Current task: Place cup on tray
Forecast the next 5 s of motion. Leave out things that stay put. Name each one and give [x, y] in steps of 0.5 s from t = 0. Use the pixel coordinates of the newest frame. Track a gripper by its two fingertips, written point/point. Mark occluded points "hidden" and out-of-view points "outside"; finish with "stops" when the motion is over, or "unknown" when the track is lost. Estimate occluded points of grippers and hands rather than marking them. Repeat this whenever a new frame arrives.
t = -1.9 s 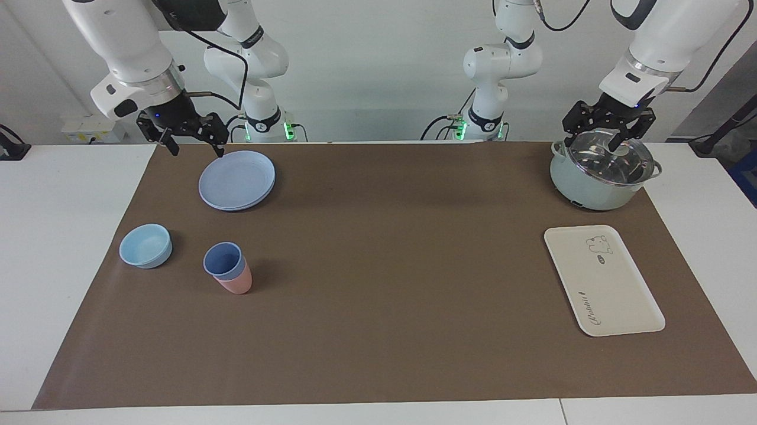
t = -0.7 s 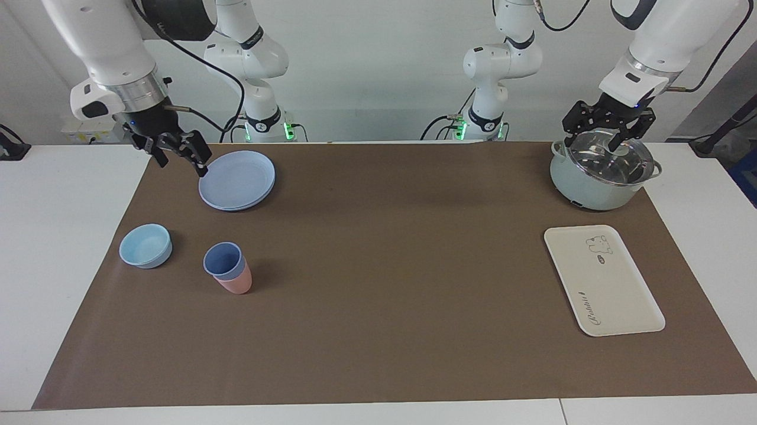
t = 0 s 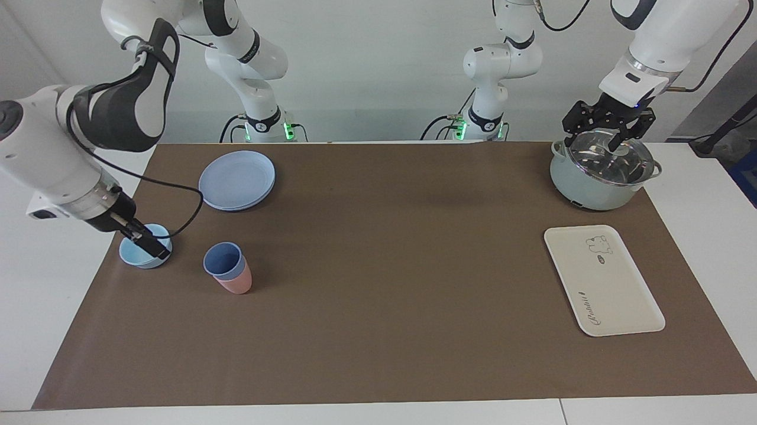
blue cup: [227, 264] [227, 264] [227, 264] [227, 264] [227, 264] [227, 264] [233, 262] [259, 250] [320, 229] [371, 211] [384, 206]
pink cup: [232, 274] [232, 274] [232, 274] [232, 274] [232, 274] [232, 274] [239, 271] [264, 260] [322, 242] [369, 225] [382, 220]
robot's left gripper: [570, 144]/[611, 148] [570, 144]/[611, 148] [570, 144]/[611, 148] [570, 144]/[611, 148] [570, 144]/[611, 148] [570, 144]/[611, 148] [570, 144]/[611, 148] [570, 144]/[611, 148] [567, 143]/[607, 147] [495, 166]/[529, 161] [433, 174]/[462, 171]
robot's right gripper: [142, 233]/[165, 253] [173, 261]/[178, 290] [196, 271]/[199, 302] [216, 270]/[217, 300] [222, 264]/[221, 294] [228, 264]/[227, 293] [238, 263]/[238, 288] [262, 250]/[263, 275] [313, 225]/[318, 251] [372, 214]/[376, 240] [384, 206]/[389, 231]

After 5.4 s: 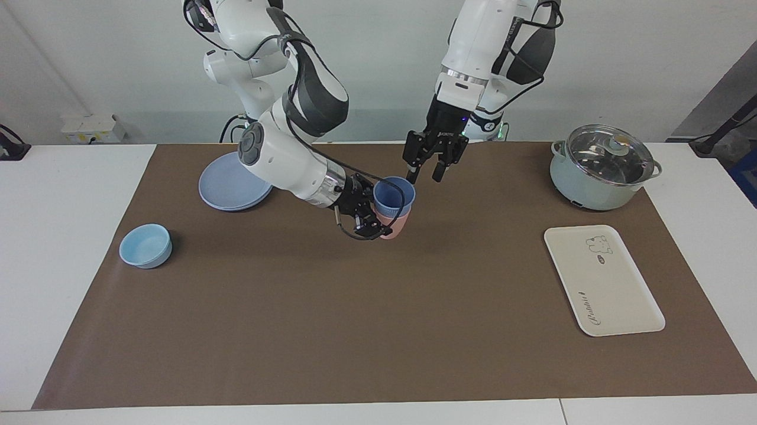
blue cup: [394, 202] [395, 201] [440, 191] [523, 193] [596, 228] [601, 249] [595, 251] stops
pink cup: [392, 216] [390, 218] [380, 224] [347, 235] [276, 255] [231, 264] [217, 265] stops
robot's left gripper: [413, 181]/[437, 179] [406, 197]/[416, 196] [429, 175]/[430, 175] [553, 181]/[554, 180] [627, 220]/[628, 219] [618, 243]/[619, 243] [614, 244]/[626, 242] [608, 201]/[642, 202] [566, 178]/[605, 181] [573, 151]/[615, 154] [572, 156]/[613, 159]
robot's right gripper: [384, 206]/[389, 232] [384, 207]/[389, 233] [382, 209]/[386, 235] [344, 228]/[342, 256] [270, 246]/[263, 274] [229, 259]/[220, 285] [224, 256]/[216, 281] [221, 250]/[213, 280] [191, 255]/[191, 281] [171, 230]/[192, 246] [184, 204]/[217, 213]

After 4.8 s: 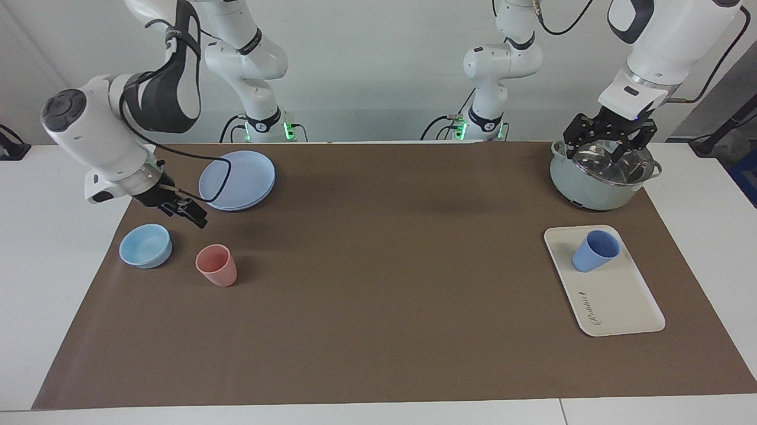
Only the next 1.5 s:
robot's right gripper: [174, 214]/[204, 224] [201, 185]/[238, 191] [199, 176]/[239, 180] [167, 153]/[211, 158]

